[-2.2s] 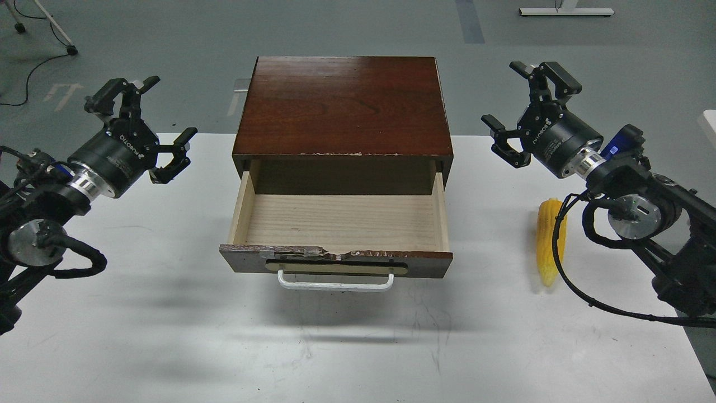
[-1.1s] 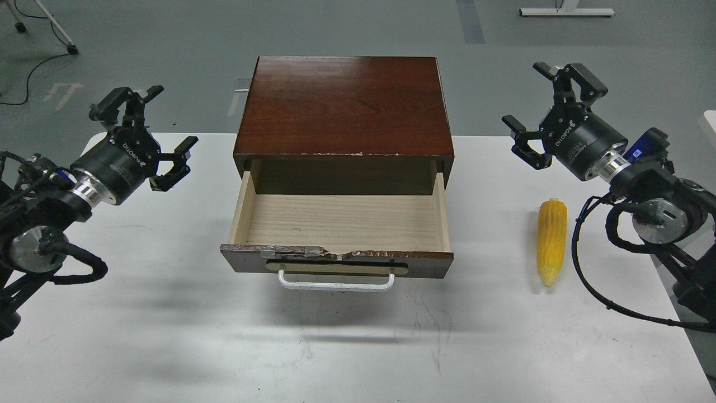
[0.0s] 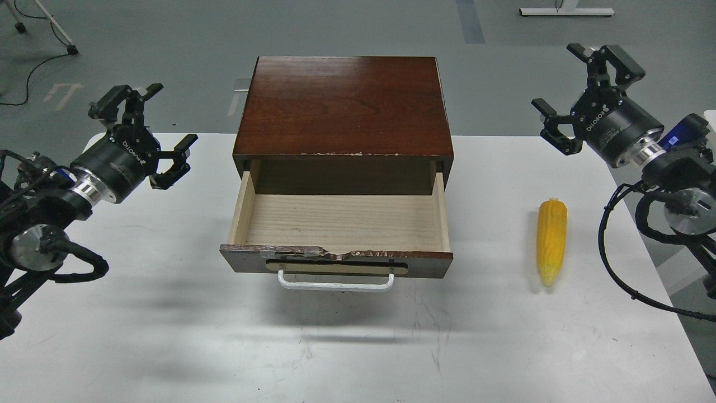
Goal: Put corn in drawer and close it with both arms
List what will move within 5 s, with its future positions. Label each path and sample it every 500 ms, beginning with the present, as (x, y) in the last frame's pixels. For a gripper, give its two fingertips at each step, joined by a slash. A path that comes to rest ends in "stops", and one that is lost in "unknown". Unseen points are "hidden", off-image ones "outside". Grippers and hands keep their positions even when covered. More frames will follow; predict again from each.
yellow corn cob: (552, 241) (552, 241) (552, 241) (550, 240) (546, 213) (483, 174) (328, 156) (314, 212) stops
robot's left gripper: (152, 82)/(187, 128) (151, 82)/(187, 127) (157, 84)/(193, 130) (163, 95)/(198, 139) (163, 108)/(197, 151) (159, 109)/(192, 153) (147, 107)/(181, 151) (139, 108)/(173, 152) (126, 110)/(159, 154) (104, 54)/(124, 96) (204, 60)/(204, 60)
robot's right gripper: (572, 47)/(537, 97) (549, 64)/(536, 108) (540, 182)/(569, 191) (543, 228)/(569, 235) (534, 230)/(536, 231) (488, 84)/(489, 83) (326, 193)/(341, 140) (326, 198)/(341, 146) outside (562, 57)/(534, 106) (573, 80)/(545, 127)

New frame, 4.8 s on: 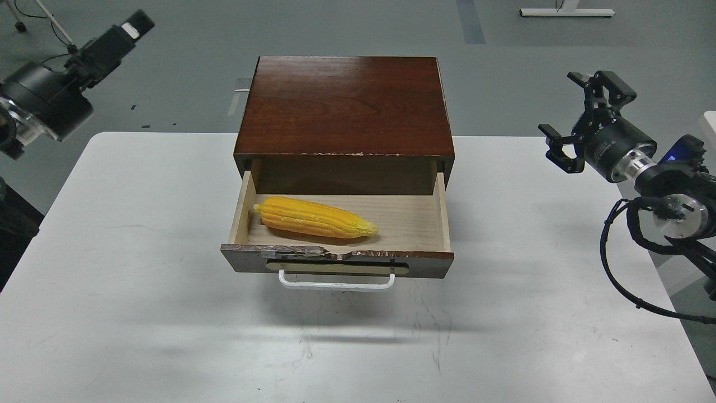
yellow corn cob: (314, 217) (314, 217) (314, 217) (314, 217) (314, 217) (314, 217) (314, 217) (314, 217) (317, 211) (314, 215) (319, 200)
wooden drawer with white handle: (339, 224) (339, 224) (339, 224) (339, 224) (339, 224) (339, 224) (339, 224) (339, 224) (340, 221) (340, 221) (342, 206)
robot's left gripper: (146, 18)/(146, 18) (255, 157)/(255, 157) (243, 231)/(243, 231) (229, 262)/(229, 262) (241, 298)/(241, 298) (291, 327)/(291, 327) (319, 306)/(319, 306) (330, 305)/(330, 305) (323, 297)/(323, 297) (323, 294)/(323, 294) (324, 270)/(324, 270)
robot's right gripper: (572, 76)/(543, 123) (575, 89)/(548, 135) (608, 115)/(585, 158) (610, 117)/(588, 160) (596, 126)/(577, 168) (577, 107)/(560, 150) (571, 68)/(542, 111) (575, 66)/(544, 109) (575, 68)/(544, 110) (574, 74)/(543, 116) (573, 75)/(543, 117)

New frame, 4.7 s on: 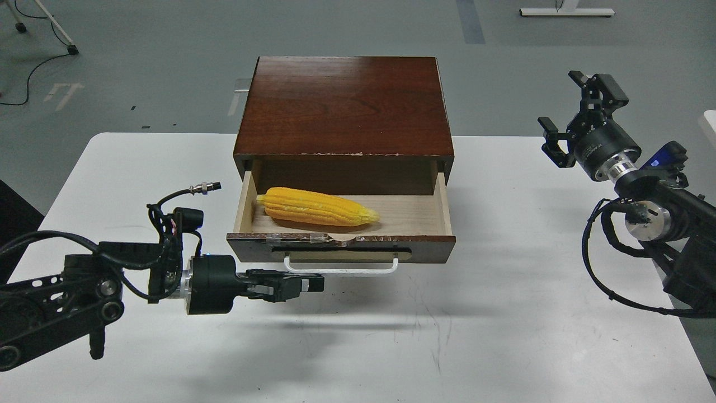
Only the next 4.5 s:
yellow corn cob: (318, 207) (319, 197) (320, 186) (319, 175) (320, 167) hidden hidden hidden hidden hidden
wooden drawer with white handle: (341, 213) (342, 203) (342, 193) (341, 183) (342, 174) (342, 163) stops
robot's left gripper: (323, 281)/(323, 281) (326, 266)/(326, 266) (327, 252)/(327, 252) (321, 235)/(321, 235) (334, 224)/(334, 224) (337, 209)/(337, 209) (353, 207)/(332, 207) (307, 134)/(301, 160) (90, 48)/(124, 92) unknown
robot's right gripper: (573, 74)/(543, 116) (572, 75)/(543, 117) (572, 76)/(542, 118) (572, 80)/(543, 121) (578, 78)/(550, 121) (579, 79)/(550, 122) (580, 80)/(551, 122) (576, 72)/(549, 115) (549, 64)/(521, 107) unknown

